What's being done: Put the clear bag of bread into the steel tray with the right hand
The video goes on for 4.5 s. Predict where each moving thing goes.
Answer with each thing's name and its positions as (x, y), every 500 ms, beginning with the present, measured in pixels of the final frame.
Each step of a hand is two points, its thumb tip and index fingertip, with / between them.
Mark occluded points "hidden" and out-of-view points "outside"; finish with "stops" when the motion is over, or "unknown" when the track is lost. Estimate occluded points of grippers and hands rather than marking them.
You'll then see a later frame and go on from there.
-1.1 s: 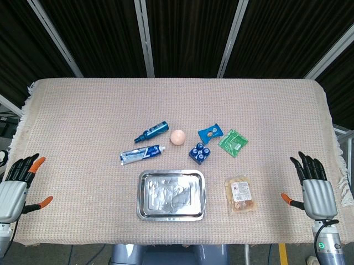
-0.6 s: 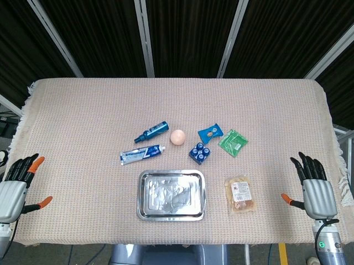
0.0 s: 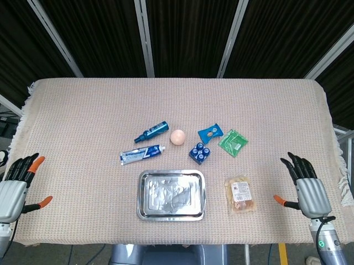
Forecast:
clear bag of bread: (240, 195) (240, 195) (240, 195) (240, 195) (240, 198) (229, 207) (195, 211) (175, 207) (171, 199) (171, 199)
left hand: (52, 197)/(44, 157) (51, 197)/(44, 157) (50, 197)/(43, 157) (51, 197)/(44, 157) (52, 196)/(45, 158) (52, 196)/(45, 157) (49, 196)/(42, 158) (45, 198)/(37, 159) (49, 196)/(41, 156) (53, 194)/(46, 155)
right hand: (274, 195)/(280, 158) (246, 205)/(239, 165) (236, 208)/(225, 173) (235, 209)/(223, 181) (232, 211)/(226, 192) (221, 212)/(217, 196) (188, 216)/(181, 200) (169, 212)/(157, 195) (179, 198)/(158, 167) (207, 184)/(193, 155)

